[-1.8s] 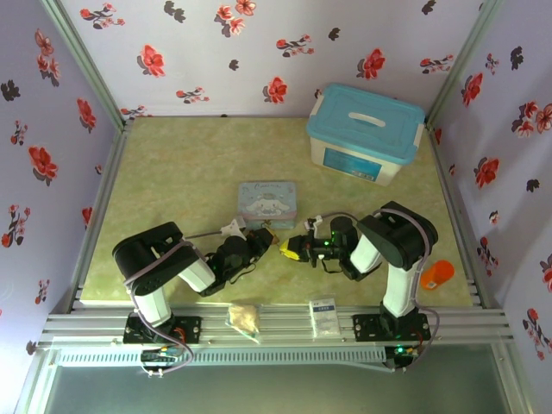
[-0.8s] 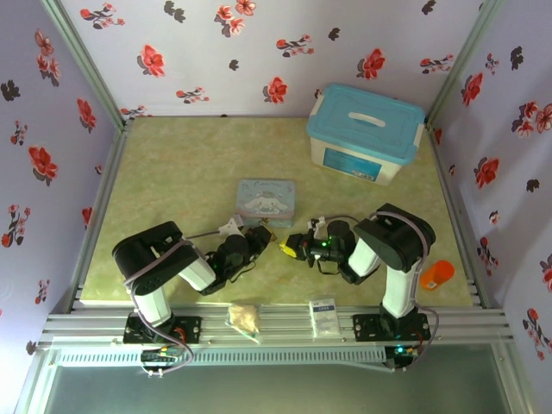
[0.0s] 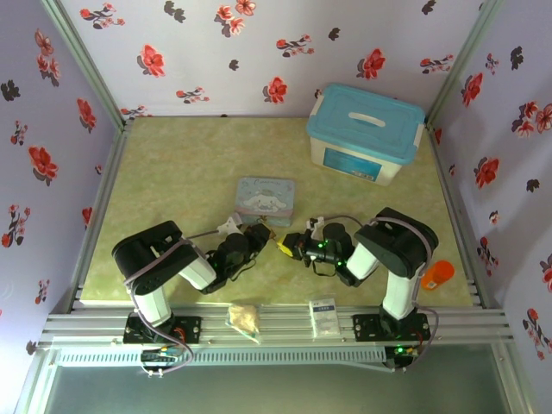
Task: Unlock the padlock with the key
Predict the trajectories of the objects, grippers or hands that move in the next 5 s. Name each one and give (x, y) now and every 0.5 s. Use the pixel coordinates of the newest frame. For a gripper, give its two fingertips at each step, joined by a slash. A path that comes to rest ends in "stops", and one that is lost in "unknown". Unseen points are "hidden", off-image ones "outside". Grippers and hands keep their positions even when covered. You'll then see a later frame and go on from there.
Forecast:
brass padlock: (267, 229) (268, 227) (269, 224) (269, 218) (268, 217) (266, 220) (267, 226) (271, 237) stops
small key: (276, 240) (276, 237) (278, 234) (278, 226) (276, 226) (274, 228) (275, 234) (279, 247) stops
robot's left gripper: (269, 229)/(270, 227) (271, 226)/(271, 224) (272, 224)/(273, 223) (274, 218)/(275, 216) (272, 217)/(272, 215) (268, 220)/(268, 219) (269, 227)/(270, 225) (275, 237)/(276, 235) stops
robot's right gripper: (278, 242)/(278, 242) (278, 237)/(278, 237) (280, 235)/(280, 235) (281, 225)/(281, 225) (278, 225)/(278, 225) (275, 226)/(275, 226) (279, 231)/(283, 236) (295, 239)/(302, 237) (284, 245)/(293, 239) (279, 252)/(286, 246) (282, 252)/(284, 250)

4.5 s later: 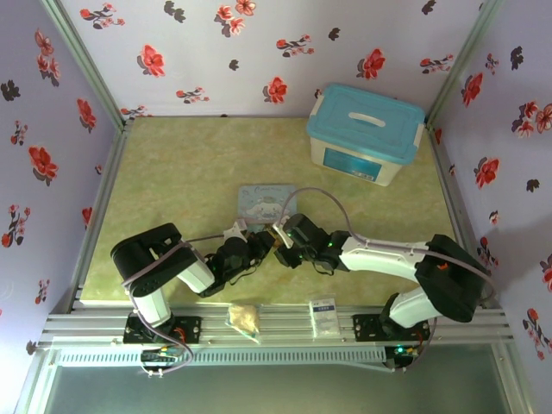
brass padlock: (272, 237) (272, 237) (270, 237) (266, 238) (257, 240) (251, 241) (254, 241) stops
small key: (279, 248) (279, 248) (277, 248) (272, 249) (261, 251) (251, 253) hidden hidden hidden hidden hidden
robot's left gripper: (275, 237)/(276, 236) (276, 238)/(277, 236) (275, 237)/(276, 236) (271, 238)/(272, 236) (257, 238)/(259, 237) (250, 238)/(253, 238) (249, 243)/(255, 244) (245, 246)/(256, 248) (251, 244)/(260, 246) (257, 244)/(266, 246) (239, 231)/(267, 232)
robot's right gripper: (279, 252)/(285, 247) (282, 252)/(283, 251) (280, 251)/(282, 250) (288, 237)/(298, 231) (300, 221)/(312, 218) (301, 224)/(312, 221) (300, 226)/(312, 223) (301, 226)/(312, 223) (301, 226)/(312, 223) (303, 229)/(314, 226) (290, 234)/(312, 229)

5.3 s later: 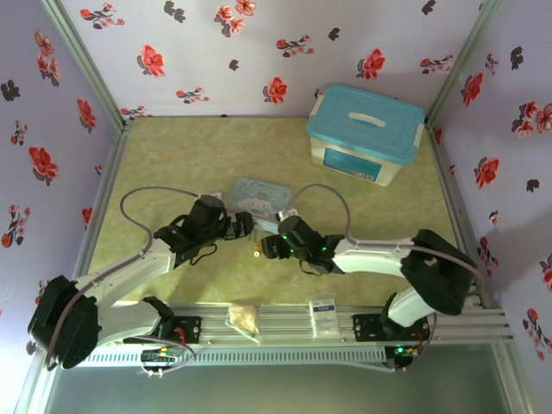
light blue cartoon tin box: (261, 204) (261, 204) (260, 204) (262, 204) (266, 204) (268, 203) (268, 199) (270, 196) stops
brass padlock: (256, 243) (256, 243) (255, 242) (258, 242) (264, 241) (267, 237) (267, 233) (274, 227) (279, 221) (281, 216) (285, 214)
small key: (256, 254) hidden hidden hidden (264, 256) (263, 252) (261, 244) (266, 237) (272, 230) (274, 226) (279, 223)
robot's left gripper: (221, 224)/(249, 220) (214, 225)/(240, 220) (216, 223)/(241, 218) (217, 224)/(242, 218) (223, 208)/(249, 204) (229, 206)/(249, 205) (233, 203)/(249, 203) (235, 201)/(249, 201) stops
robot's right gripper: (267, 241)/(286, 235) (254, 242)/(268, 238) (255, 242)/(264, 240) (259, 240)/(262, 240) (270, 242)/(272, 242) (266, 238)/(267, 238) (269, 234)/(270, 235) (279, 226)/(279, 227) (282, 220)/(283, 221) (285, 216)/(286, 217) (289, 214)/(290, 215)

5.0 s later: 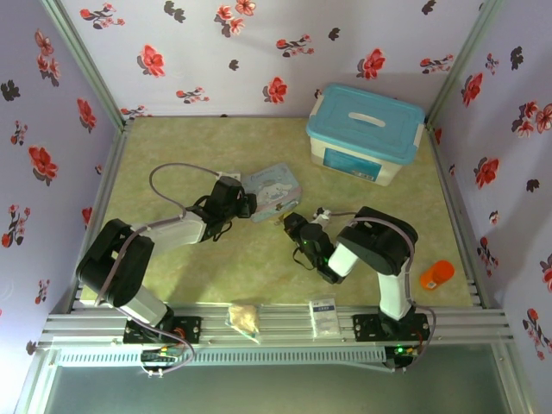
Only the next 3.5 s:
brass padlock: (285, 214) (298, 220) (310, 227) (321, 232) (330, 235) stops
small key: (279, 223) (291, 230) (305, 238) (318, 244) (331, 247) stops
robot's left gripper: (237, 199)/(251, 199) (232, 197)/(247, 197) (222, 192)/(238, 191) (217, 189)/(239, 187) (215, 191)/(237, 189) (190, 187)/(218, 182) (147, 202)/(178, 199) (143, 198)/(173, 192)
robot's right gripper: (289, 214)/(289, 215) (300, 218)/(301, 219) (310, 229)/(311, 230) (326, 234)/(328, 235) (330, 235)/(337, 237) (334, 220)/(357, 223) (374, 205)/(403, 209) (377, 194)/(405, 201)

